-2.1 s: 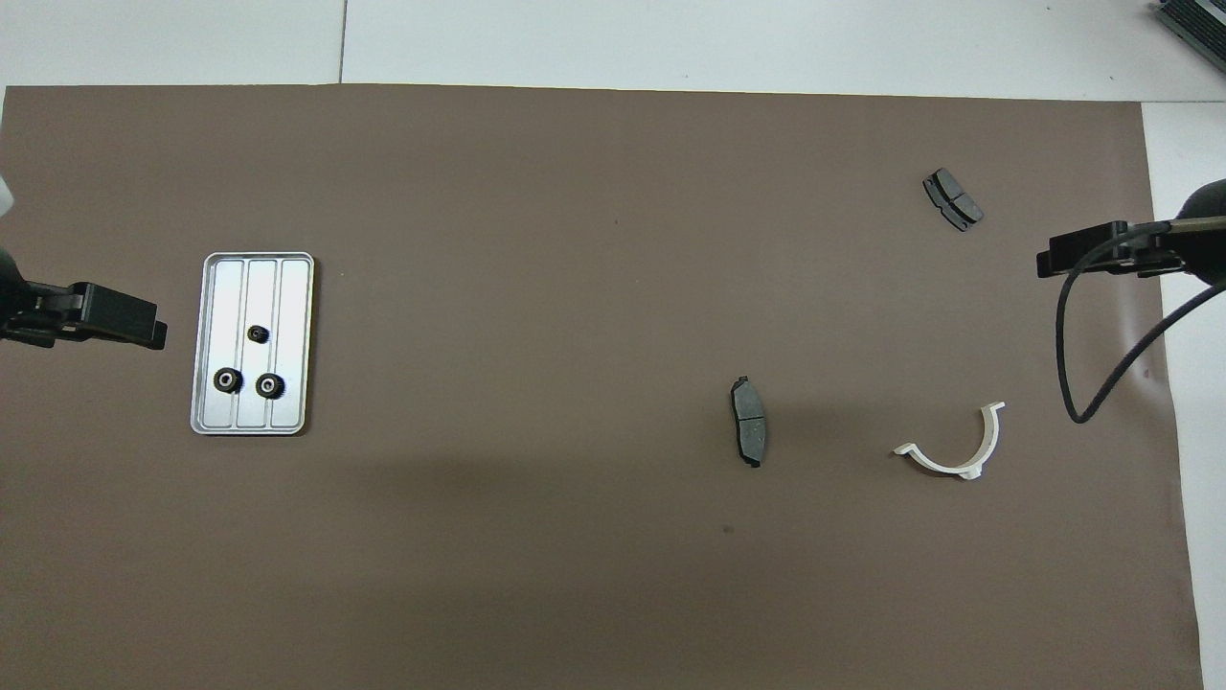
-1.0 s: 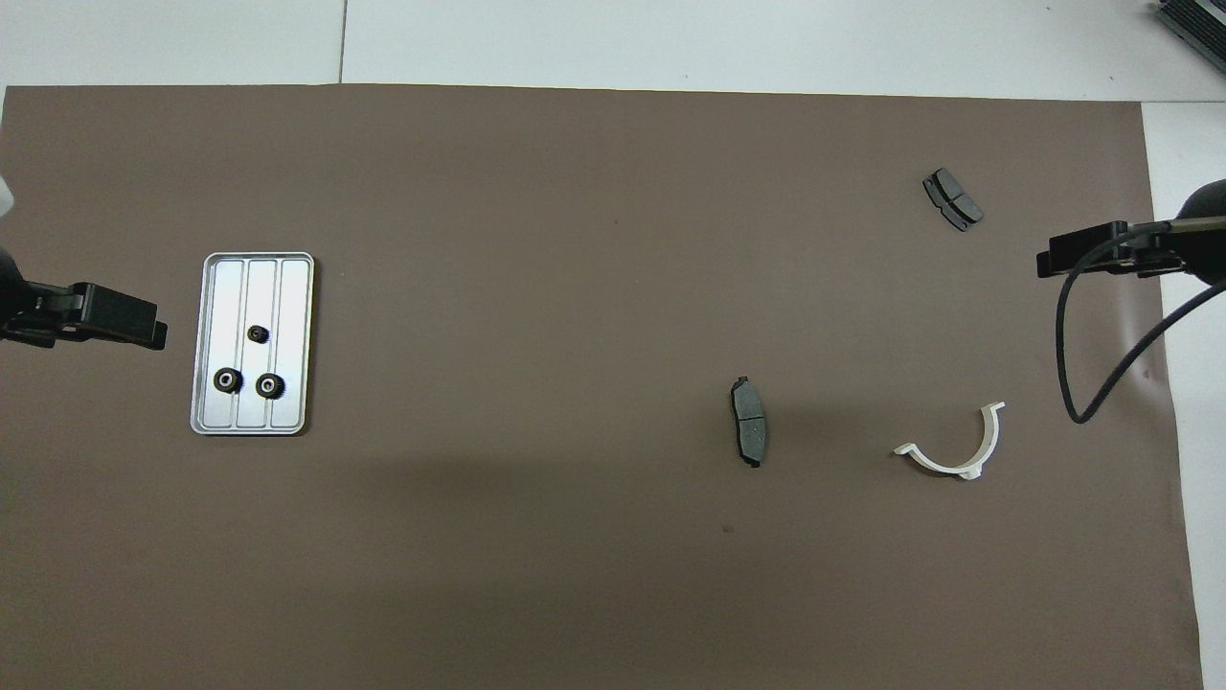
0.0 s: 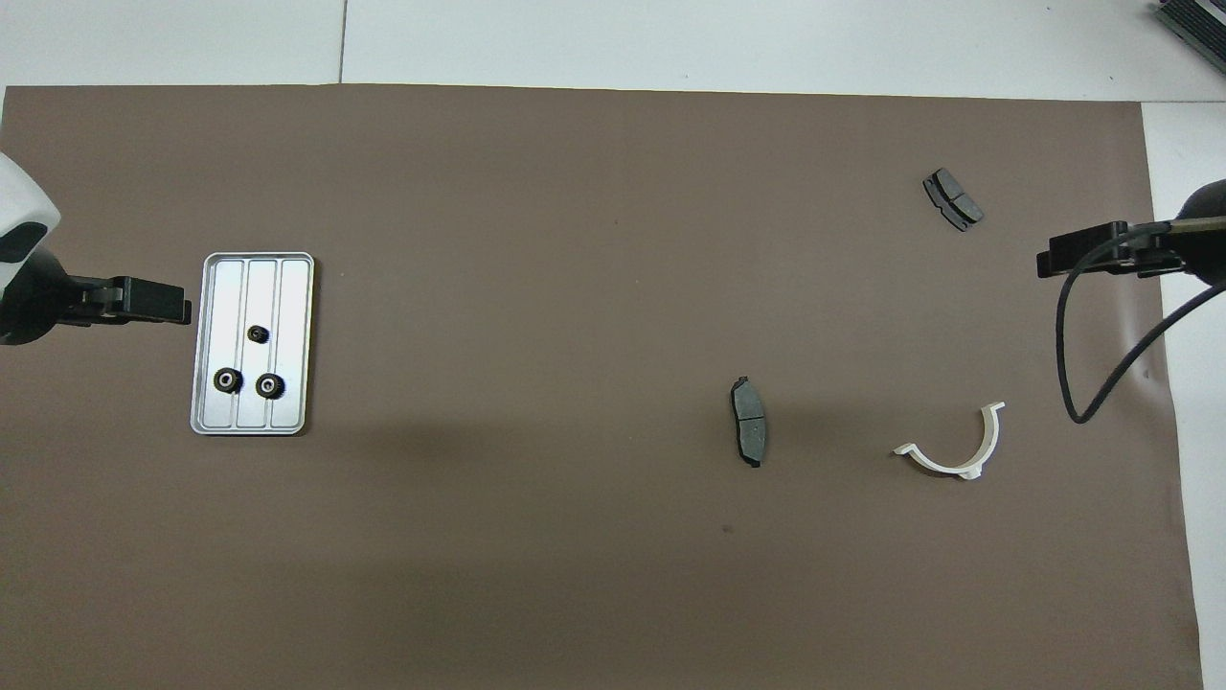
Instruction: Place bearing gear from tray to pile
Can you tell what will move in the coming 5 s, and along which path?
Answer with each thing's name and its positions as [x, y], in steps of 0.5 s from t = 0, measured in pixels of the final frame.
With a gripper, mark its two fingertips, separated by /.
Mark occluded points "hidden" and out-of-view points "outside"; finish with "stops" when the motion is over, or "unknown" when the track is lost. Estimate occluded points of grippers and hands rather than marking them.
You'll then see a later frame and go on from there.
small black bearing gear: [259, 333] [259, 333] [259, 333] [259, 333] [256, 329] [274, 306] [349, 286] hidden hidden hidden [573, 326]
robot's left gripper: [179, 310]/[84, 313] [210, 286]/[129, 295] [261, 313]/[192, 323] [271, 327]/[233, 332] [263, 328]/[244, 331] [246, 301]/[228, 304] [401, 292]/[384, 302] [534, 310]/[521, 323] [567, 313]/[556, 325] [574, 305]/[544, 338] [489, 253]/[434, 299]
robot's right gripper: [1140, 264]/[1045, 264] [1140, 264]/[1045, 264] [1140, 264]/[1045, 264] [1140, 264]/[1045, 264] [1139, 264]/[1045, 265] [1139, 266]/[1045, 266] [1137, 270]/[1043, 271] [1123, 267]/[1031, 267] [1090, 270]/[994, 273] [1002, 247]/[908, 246] [837, 231]/[756, 219]

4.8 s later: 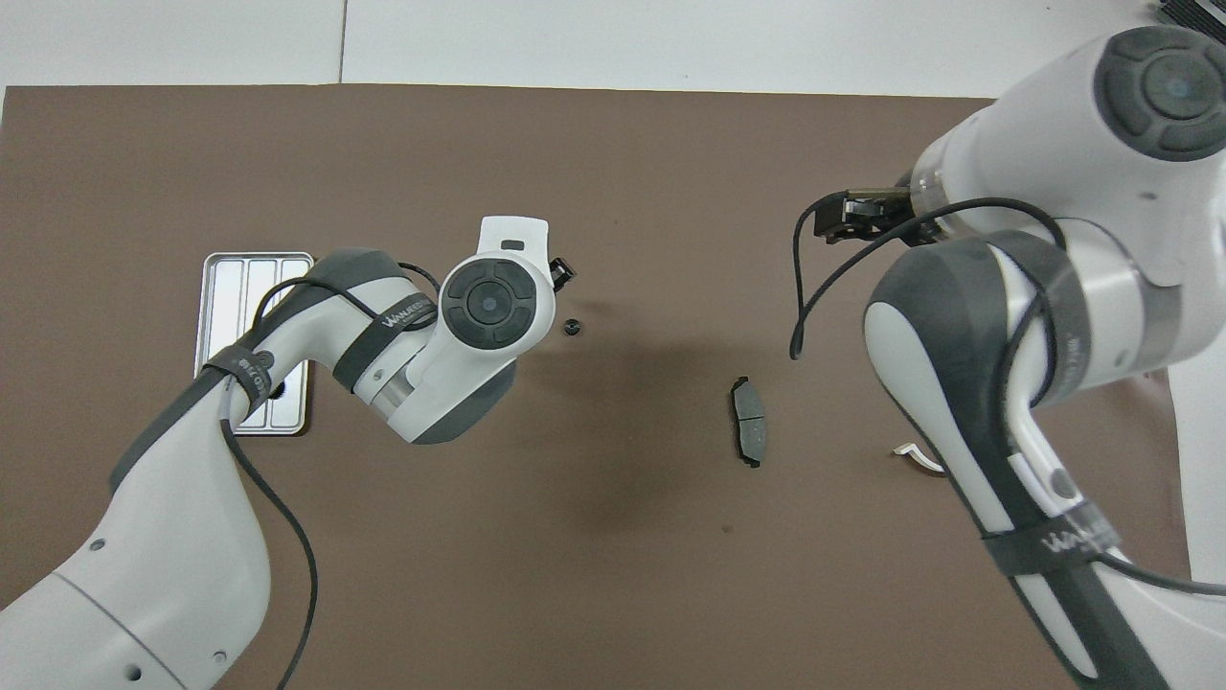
black bearing gear with silver centre: [270, 385] hidden [270, 385] [270, 385] [270, 385] [271, 383] [242, 356] [242, 308] [357, 292] [517, 314] hidden
robot's left gripper: [549, 283]/[499, 329] [432, 247]/[371, 289] [303, 282]/[233, 316] [273, 327]/[218, 373] [282, 353]/[240, 398] [278, 359]/[251, 388] [259, 351]/[239, 368] [184, 280]/[156, 295] [392, 264]/[366, 278] [543, 304]/[522, 320] [586, 301]/[569, 318]
robot's right gripper: [922, 238]/[834, 233] [760, 235]/[683, 223] [631, 277]/[564, 267] [595, 296]/[537, 291] [590, 314]/[552, 311] [589, 315]/[558, 314] [579, 323]/[562, 322] [613, 299]/[597, 297] [759, 228]/[743, 226] [849, 222]/[833, 220] [905, 216]/[888, 213]

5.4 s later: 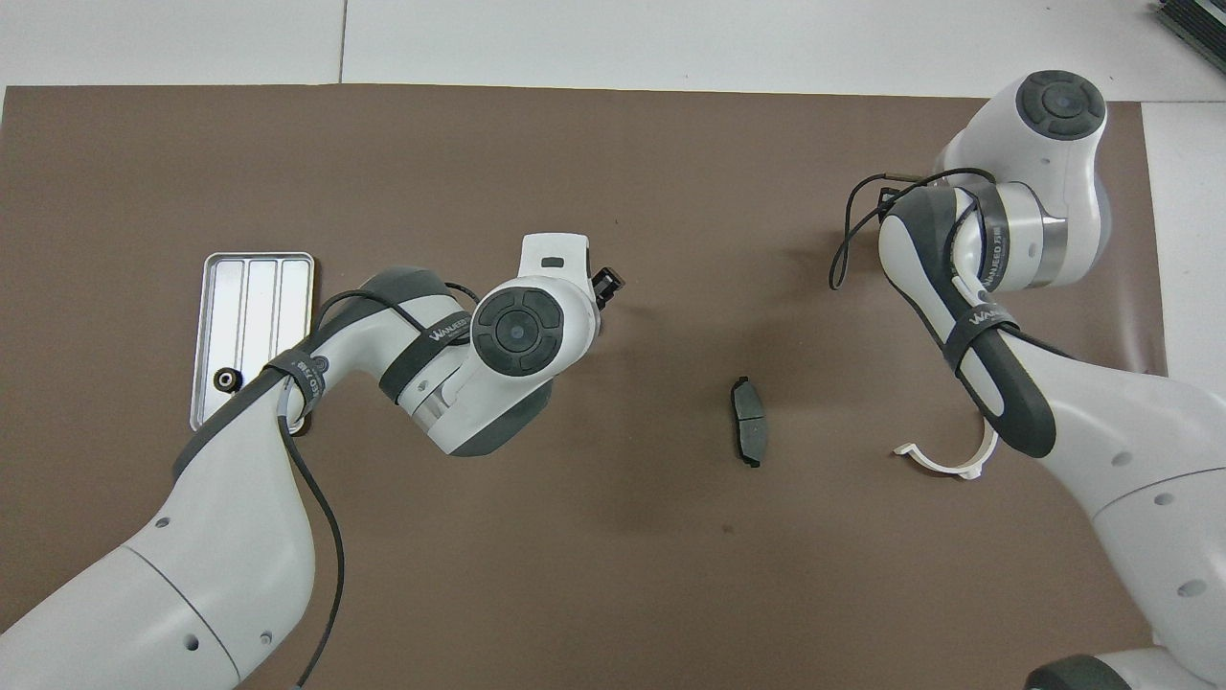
black bearing gear with silver centre: [228, 380] hidden [228, 380] [228, 380] [228, 380] [228, 379] [225, 367] [213, 328] [261, 306] [372, 304] [519, 324]
robot's left gripper: [599, 291]/[557, 332] [505, 247]/[452, 298] [346, 257]/[283, 301] [251, 319]/[187, 359] [247, 355]/[199, 388] [243, 361]/[213, 382] [234, 358]/[211, 373] [223, 311]/[197, 328] [259, 299]/[232, 315] [387, 283]/[364, 301] [536, 309]/[516, 326]
robot's right gripper: [925, 233]/[895, 227] [920, 222]/[852, 209] [737, 218]/[668, 208] [614, 283]/[550, 281] [618, 306]/[570, 306] [604, 315]/[573, 314] [596, 324]/[569, 324] [595, 326]/[571, 326] [722, 256]/[698, 255] [829, 217]/[805, 218] [861, 206]/[834, 207]

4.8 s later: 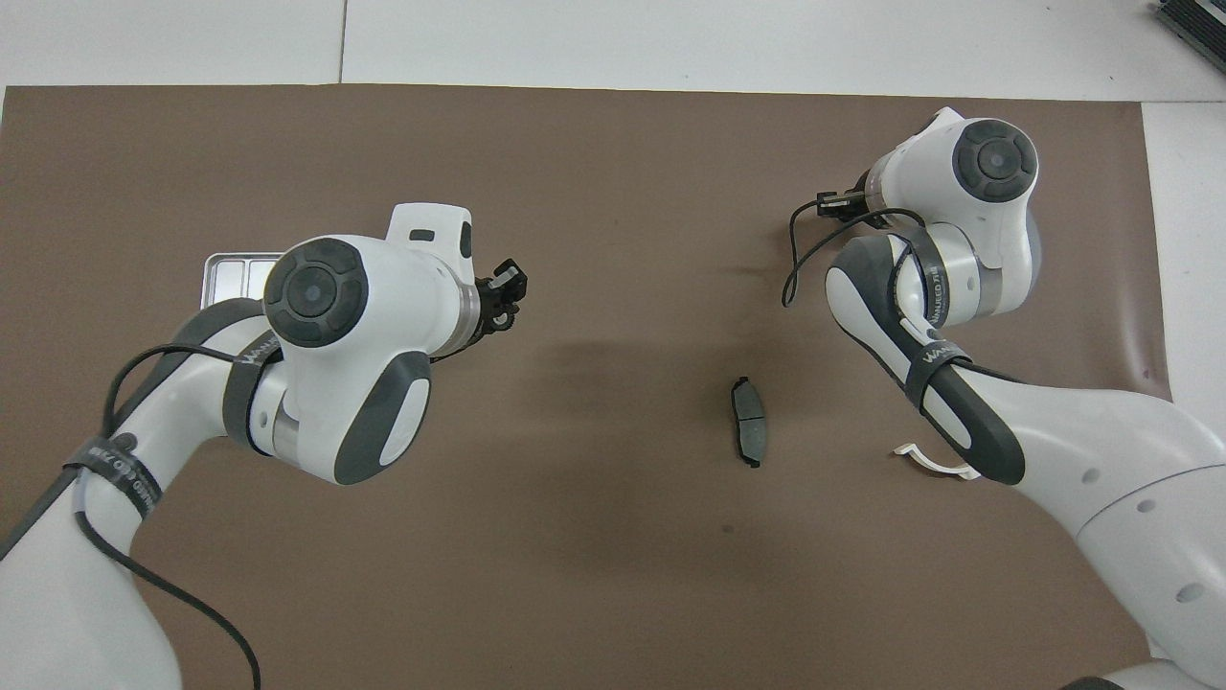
black bearing gear with silver centre: [500, 318] [554, 334] [557, 339] [557, 339] [557, 339] hidden hidden hidden hidden hidden hidden
robot's left gripper: [504, 301]/[484, 319] [560, 311]/[537, 332] [510, 272]/[452, 317] [367, 259]/[292, 291] [196, 307]/[104, 308] [171, 326]/[69, 322] [148, 344]/[40, 340] [150, 347]/[44, 342] [128, 347]/[21, 346] stops
robot's right gripper: [859, 206]/[834, 208] [871, 205]/[814, 208] [801, 220]/[741, 220] [670, 270]/[614, 273] [596, 317]/[547, 323] [576, 337]/[538, 343] [578, 333]/[551, 338] [583, 328]/[559, 332] [664, 290]/[640, 294] [822, 246]/[796, 251] [881, 279]/[855, 282]

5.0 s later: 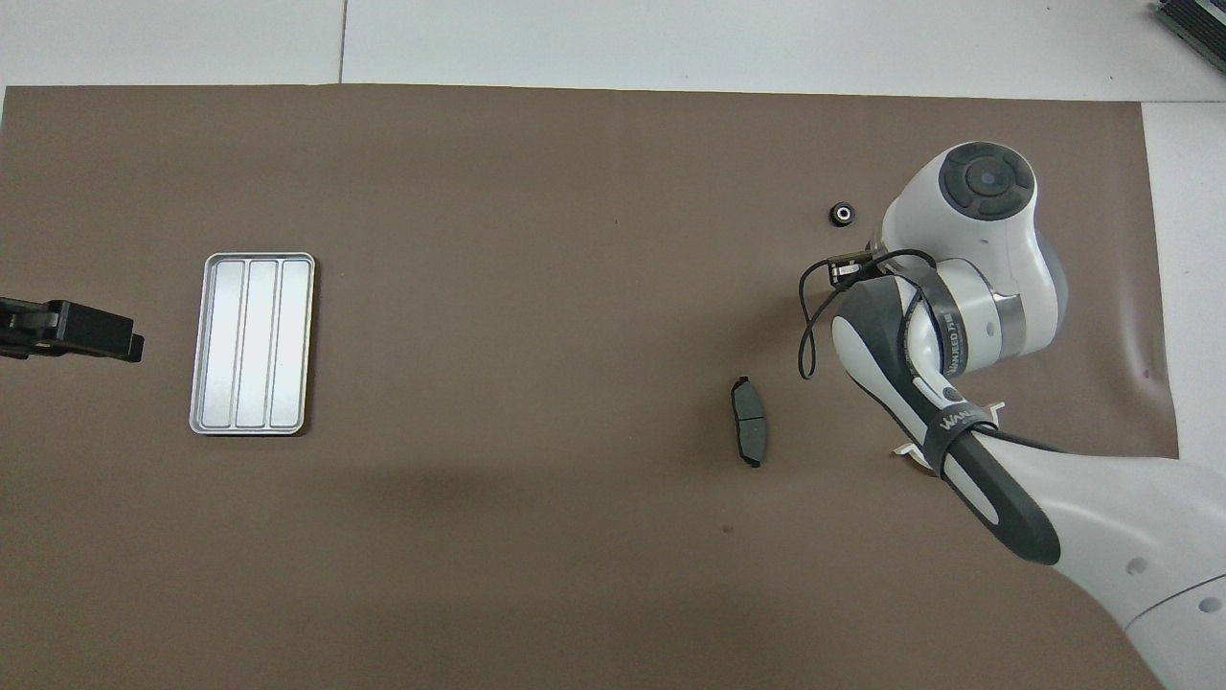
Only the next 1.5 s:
robot's right gripper: [881, 282]/[856, 285] [898, 292]/[845, 294] [966, 264]/[885, 258] [1097, 270]/[995, 256]

